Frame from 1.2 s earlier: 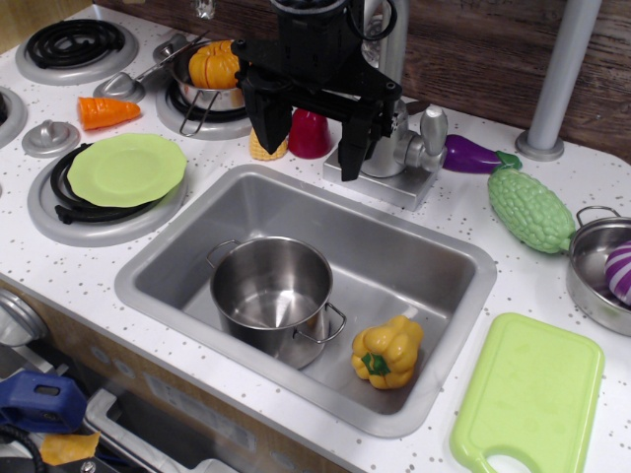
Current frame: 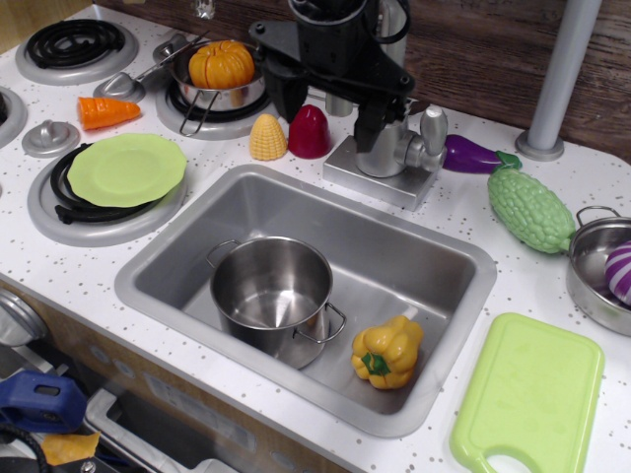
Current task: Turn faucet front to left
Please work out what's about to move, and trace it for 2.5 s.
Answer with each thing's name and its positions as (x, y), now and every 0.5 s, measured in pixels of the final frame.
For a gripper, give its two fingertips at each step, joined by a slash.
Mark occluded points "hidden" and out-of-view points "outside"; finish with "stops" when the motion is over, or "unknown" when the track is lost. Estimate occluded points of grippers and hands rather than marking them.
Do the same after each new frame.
gray faucet spout: (375, 47) (372, 46) (365, 42) (359, 36) (355, 30) (355, 30)
black robot gripper: (290, 122)/(363, 152) (295, 109)/(355, 134) (291, 99)/(332, 115) (278, 78)/(309, 93) (260, 51)/(286, 67) (270, 41)/(296, 56)

